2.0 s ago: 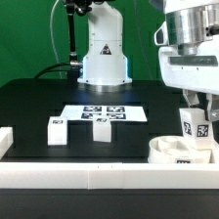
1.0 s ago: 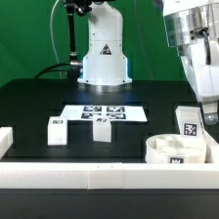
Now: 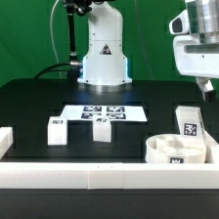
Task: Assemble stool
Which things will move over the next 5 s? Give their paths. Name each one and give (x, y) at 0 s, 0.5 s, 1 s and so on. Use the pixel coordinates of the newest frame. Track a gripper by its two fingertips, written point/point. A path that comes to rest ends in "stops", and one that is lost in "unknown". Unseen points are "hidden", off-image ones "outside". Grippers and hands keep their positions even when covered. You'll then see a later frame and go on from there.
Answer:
white tagged stool leg: (191, 128) (191, 128) (191, 128) (191, 128) (191, 128) (191, 128) (191, 128) (191, 129) (191, 129) (195, 128) (198, 129)
gripper: (213, 102)/outside (201, 104)/outside (200, 101)/outside (197, 105)/outside (195, 108)/(217, 99) (195, 116)/(208, 106) (192, 123)/(205, 113) (195, 121)/(203, 114) (195, 121)/(203, 115) (192, 120)/(210, 117) (190, 119)/(212, 118)

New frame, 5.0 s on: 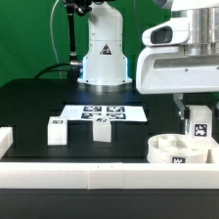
white tagged stool leg: (198, 129) (199, 129) (201, 129) (203, 130) (205, 131) stops
gripper: (190, 119)/(212, 118) (190, 118)/(212, 119) (191, 117)/(209, 120) (196, 117)/(205, 122) (199, 117)/(202, 122) (202, 116)/(201, 123) (194, 106)/(200, 115) (190, 104)/(199, 112) (159, 99)/(180, 106) (147, 101)/(175, 107) (141, 103)/(176, 106)

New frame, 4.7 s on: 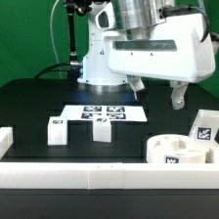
gripper: (144, 101)/(173, 107) (134, 105)/(173, 107) (129, 107)/(171, 105) (93, 114)/(133, 114) (90, 116)/(129, 116) (84, 125)/(120, 126) (84, 121)/(119, 121) (82, 119)/(117, 119) (85, 127)/(118, 127) (84, 132)/(116, 133) (92, 133)/(109, 133)

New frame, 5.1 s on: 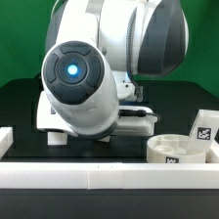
white tagged stool leg: (101, 128) (112, 114) (119, 110) (128, 105) (133, 109) (141, 115) (165, 114) (177, 113) (176, 116) (171, 114) (169, 114)
gripper: (92, 132)/(109, 133) (103, 117)/(120, 117) (106, 118)/(124, 118) (118, 107)/(137, 108) (119, 109)/(140, 109) (124, 105)/(146, 105) (162, 102)/(184, 102) (169, 101)/(190, 102) (174, 101)/(193, 102) (168, 104)/(185, 106) (165, 100)/(182, 103)

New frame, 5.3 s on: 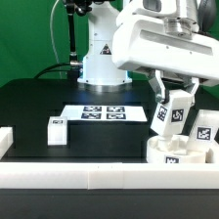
white tagged stool leg: (171, 116) (172, 118) (173, 120) (169, 125) stops
gripper: (168, 102)/(185, 104) (167, 105)/(184, 107) (170, 106)/(187, 109) (166, 112)/(182, 114) (165, 114)/(181, 117) (156, 106)/(188, 111) (157, 93)/(191, 98) (158, 95)/(191, 100) (158, 99)/(191, 99) (154, 101)/(186, 100) (158, 102)/(175, 97)

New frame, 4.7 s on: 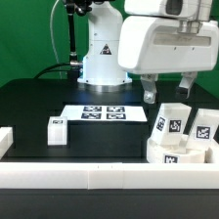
round white stool seat: (176, 151) (176, 151) (176, 151) (176, 151) (176, 151) (175, 151) (175, 151) (173, 152) stops
white tagged stool leg: (203, 131) (203, 131) (203, 131) (203, 131) (203, 131) (203, 131) (202, 131) (199, 133) (197, 134) stops
white tagged stool leg: (170, 126) (170, 126) (170, 126) (170, 126) (170, 126) (170, 126) (170, 127) (165, 128) (162, 128) (160, 129) (159, 129)
gripper: (154, 102)/(179, 98) (158, 103)/(170, 97) (170, 108)/(161, 99) (174, 110)/(156, 100) (176, 115)/(158, 104) (168, 113)/(159, 107) (166, 113)/(159, 107) (154, 112)/(158, 108) (151, 109)/(165, 108) (152, 109)/(170, 110) (150, 109)/(171, 112)

